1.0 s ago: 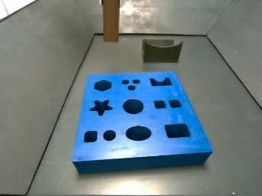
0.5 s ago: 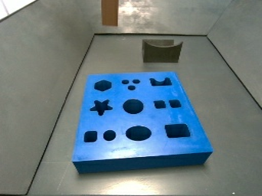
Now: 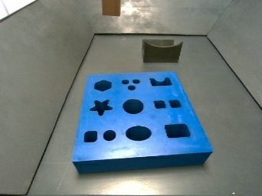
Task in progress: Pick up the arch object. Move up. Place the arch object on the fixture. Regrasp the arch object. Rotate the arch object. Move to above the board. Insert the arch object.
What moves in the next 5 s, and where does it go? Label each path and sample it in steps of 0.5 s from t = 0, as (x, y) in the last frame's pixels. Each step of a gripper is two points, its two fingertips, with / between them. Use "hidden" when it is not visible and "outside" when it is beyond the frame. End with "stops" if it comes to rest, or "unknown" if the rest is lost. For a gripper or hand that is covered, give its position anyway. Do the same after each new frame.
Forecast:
brown arch peg: (111, 7) (117, 8) (124, 9) (127, 10) (140, 11) (156, 17) (168, 25) (170, 33) (169, 38) (170, 43) (168, 46)
gripper: outside outside outside outside outside outside outside/(164, 1) (187, 17)/(166, 17) (180, 25)/(160, 25) (188, 37)/(169, 38) (180, 40)/(162, 41)

